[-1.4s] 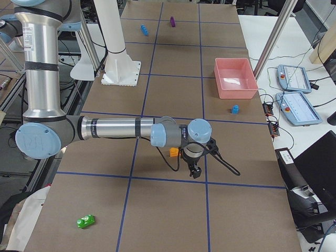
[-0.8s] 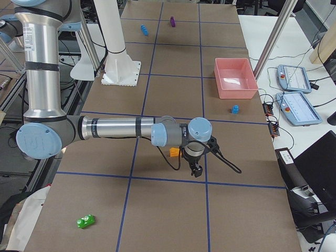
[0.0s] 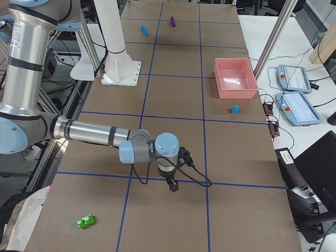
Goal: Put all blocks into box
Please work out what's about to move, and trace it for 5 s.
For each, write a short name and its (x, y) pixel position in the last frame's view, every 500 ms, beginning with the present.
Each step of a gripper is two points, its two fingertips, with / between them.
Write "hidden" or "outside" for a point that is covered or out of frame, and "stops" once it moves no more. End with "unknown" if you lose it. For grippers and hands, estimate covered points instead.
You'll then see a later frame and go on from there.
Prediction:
green block: (86, 222) (86, 222) (86, 222) (96, 216) (130, 198) (165, 180) (198, 143) (224, 100) (229, 84) (231, 80) (229, 85)
robot's left gripper: outside/(189, 4) (191, 3)/(189, 7) (192, 4)/(190, 7) (192, 4)/(190, 8) (189, 15)/(186, 18) (171, 30)/(165, 33) (160, 30)/(152, 33) (156, 27)/(147, 29) (152, 30)/(144, 32) stops
robot's right gripper: (163, 172)/(172, 188) (118, 193)/(125, 210) (91, 208)/(97, 226) (83, 216)/(85, 228) (107, 213)/(107, 220) (155, 187)/(156, 195) (203, 138)/(203, 143) (224, 95)/(224, 100) (230, 80)/(229, 84) (231, 76)/(230, 80) (231, 75)/(230, 81)

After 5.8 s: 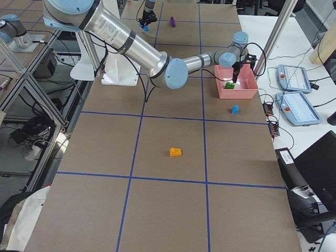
orange block: (175, 152) (175, 152) (175, 152) (175, 152) (175, 152) (186, 139) (197, 125) (208, 111) (218, 95) (229, 80) (228, 74)
long blue block: (144, 26) (163, 28) (182, 30) (197, 33) (211, 35) (219, 51) (227, 67) (233, 80) (233, 81) stops
robot's left gripper: (146, 29)/(143, 30) (160, 33)/(157, 33) (183, 32)/(180, 34) (201, 33)/(199, 35) (212, 36)/(212, 38) (229, 46)/(229, 48) (236, 54)/(236, 56) (234, 50)/(234, 56) (220, 35)/(215, 41) (201, 25)/(193, 30) (184, 18)/(176, 22)
robot's right gripper: (237, 73)/(234, 83) (230, 95)/(229, 107) (216, 122)/(217, 135) (193, 139)/(196, 153) (175, 143)/(177, 157) (172, 147)/(174, 157) (181, 140)/(182, 145) (210, 103)/(211, 107) (232, 77)/(231, 81) (233, 73)/(232, 76) (231, 70)/(230, 77)

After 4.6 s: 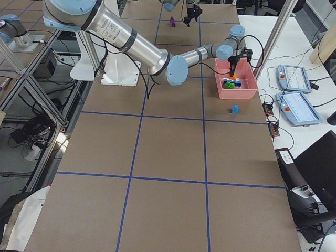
orange block: (232, 76) (227, 73) (222, 70) stops
purple block: (172, 22) (172, 22) (172, 22) (171, 22) (170, 23) (170, 23) (169, 23) (179, 25) (201, 26) (224, 28) (232, 39)
robot's left gripper: (196, 23)/(188, 28) (182, 17)/(174, 21) (178, 19)/(171, 22) (175, 21)/(168, 23) (175, 21)/(168, 23) (174, 21)/(167, 24) (171, 24)/(167, 25) (177, 27)/(174, 27) (203, 26)/(201, 27) (223, 28)/(222, 30) (234, 41)/(234, 43)
robot's right gripper: (232, 73)/(232, 77) (231, 69)/(230, 77) (232, 68)/(231, 78) (232, 68)/(231, 77) (232, 68)/(231, 78) (233, 68)/(232, 78) (235, 68)/(235, 78) (241, 69)/(240, 79) (244, 90)/(244, 101) (240, 103)/(240, 114) (237, 103)/(237, 113)

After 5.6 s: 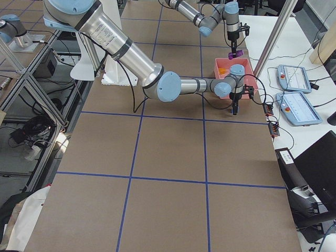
purple block: (236, 54) hidden hidden hidden (236, 77) stops
small blue block: (235, 109) (241, 106) hidden hidden hidden hidden hidden hidden hidden hidden hidden
robot's left gripper: (235, 55)/(235, 58) (235, 52)/(235, 57) (228, 41)/(227, 45) (225, 26)/(222, 29) (220, 12)/(216, 17) (211, 6)/(206, 10) (203, 3)/(200, 6) outside outside stops
robot's right gripper: (234, 105)/(235, 114) (236, 108)/(236, 112) (250, 87)/(250, 91) (240, 74)/(240, 78) (243, 66)/(241, 76) (233, 89)/(232, 100) (214, 126)/(216, 141) (197, 148)/(197, 165) (194, 148)/(194, 166) (194, 146)/(194, 164) (189, 147)/(188, 165)

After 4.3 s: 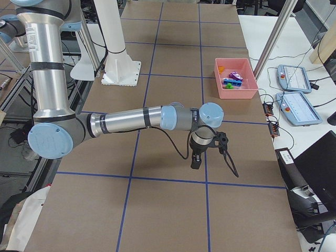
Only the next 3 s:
robot's right gripper: (193, 149)/(193, 166) (192, 145)/(192, 163) (189, 147)/(188, 164) (192, 143)/(191, 160) (194, 143)/(192, 160) (192, 144)/(191, 162) (192, 148)/(190, 165)

